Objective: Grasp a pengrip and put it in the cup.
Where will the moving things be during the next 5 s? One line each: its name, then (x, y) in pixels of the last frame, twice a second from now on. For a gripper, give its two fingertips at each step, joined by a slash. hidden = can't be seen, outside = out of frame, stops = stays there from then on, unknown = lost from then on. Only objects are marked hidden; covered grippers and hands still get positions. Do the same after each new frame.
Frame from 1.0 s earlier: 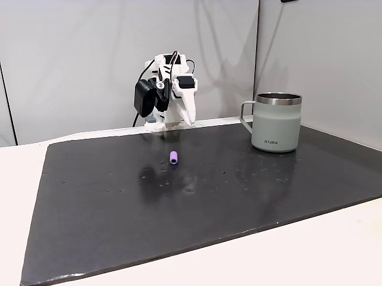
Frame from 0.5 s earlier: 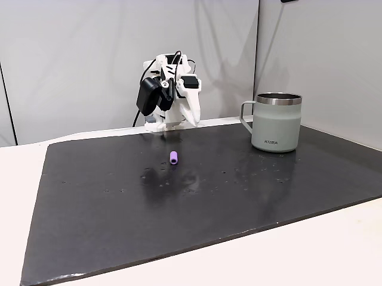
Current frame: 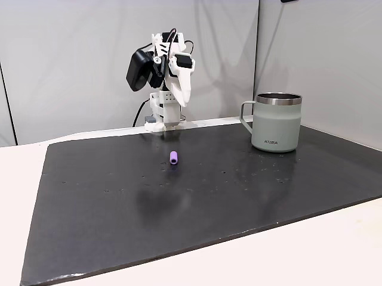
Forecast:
purple pen grip: (174, 158) (174, 158) (174, 158) (174, 158) (174, 158) (174, 158) (174, 158) (174, 158) (182, 116) (241, 76) (273, 76)
white robot gripper: (184, 106)/(187, 102) (171, 94)/(174, 92) (170, 108)/(175, 106) (170, 121)/(175, 121) (166, 133)/(186, 134) (166, 148)/(190, 150) (166, 159)/(189, 161) (169, 160)/(180, 160) (177, 117)/(189, 119) (236, 80)/(247, 78) (267, 79)/(278, 78)

